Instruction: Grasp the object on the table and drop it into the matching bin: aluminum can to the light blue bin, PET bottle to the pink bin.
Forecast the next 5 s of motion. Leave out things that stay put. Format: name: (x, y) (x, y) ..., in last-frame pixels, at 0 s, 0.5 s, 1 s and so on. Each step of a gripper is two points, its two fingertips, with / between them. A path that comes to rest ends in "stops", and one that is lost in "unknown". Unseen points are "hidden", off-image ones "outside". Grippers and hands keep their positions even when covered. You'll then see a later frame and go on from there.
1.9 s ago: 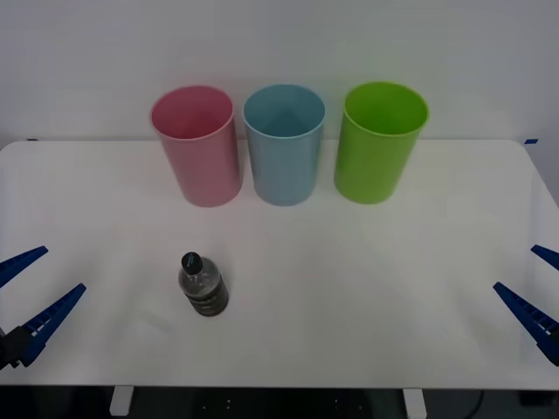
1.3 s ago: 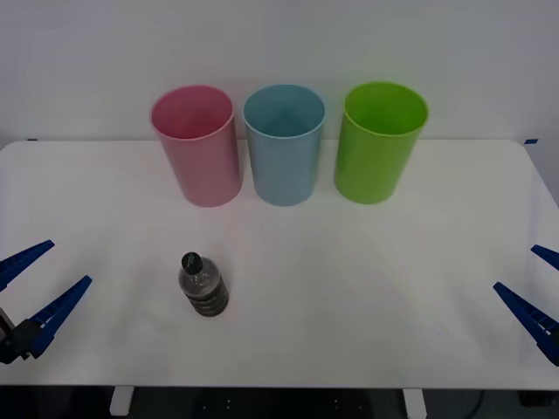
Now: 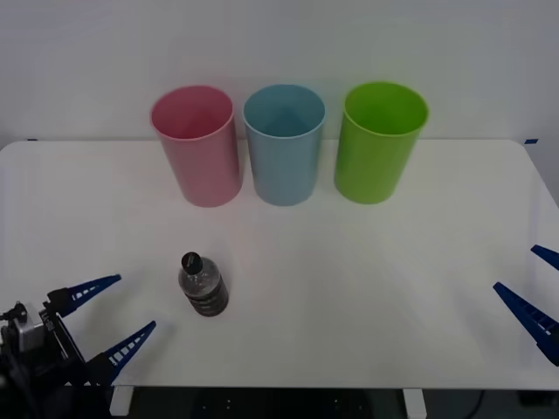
PET bottle with black cap: (204, 285) (204, 285) (204, 285) (204, 285) (204, 285) (203, 285) (197, 285) (175, 276) (138, 249) (103, 204) (77, 151)
robot's left gripper: (150, 320)/(117, 278) (173, 315)/(139, 275) (194, 307)/(161, 270) (214, 301)/(181, 265) (227, 295)/(194, 260) (226, 291)/(197, 261) (213, 279)/(206, 272) (192, 272)/(184, 265) (154, 242)/(145, 236) (122, 200)/(114, 196) (92, 138)/(83, 135)

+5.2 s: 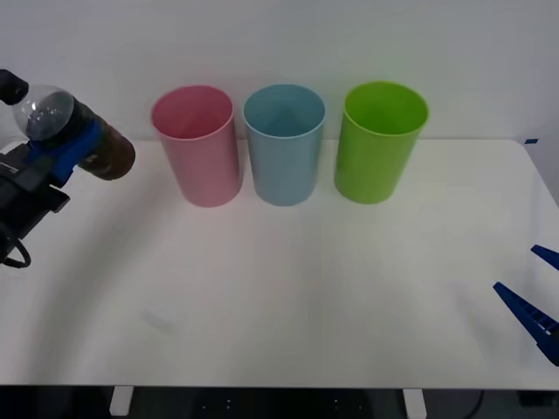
PET bottle with black cap: (69, 129) (101, 104) (132, 78) (162, 54) (168, 58) (191, 114) (208, 154) stops
robot's left gripper: (88, 120)/(79, 118) (107, 82)/(98, 80) (145, 60)/(136, 58) (174, 48)/(165, 46) (182, 50)/(166, 47) (198, 61)/(156, 52) (176, 86)/(135, 77) (135, 130)/(95, 116) (105, 180)/(64, 155) (85, 223)/(40, 192) (62, 254)/(19, 221)

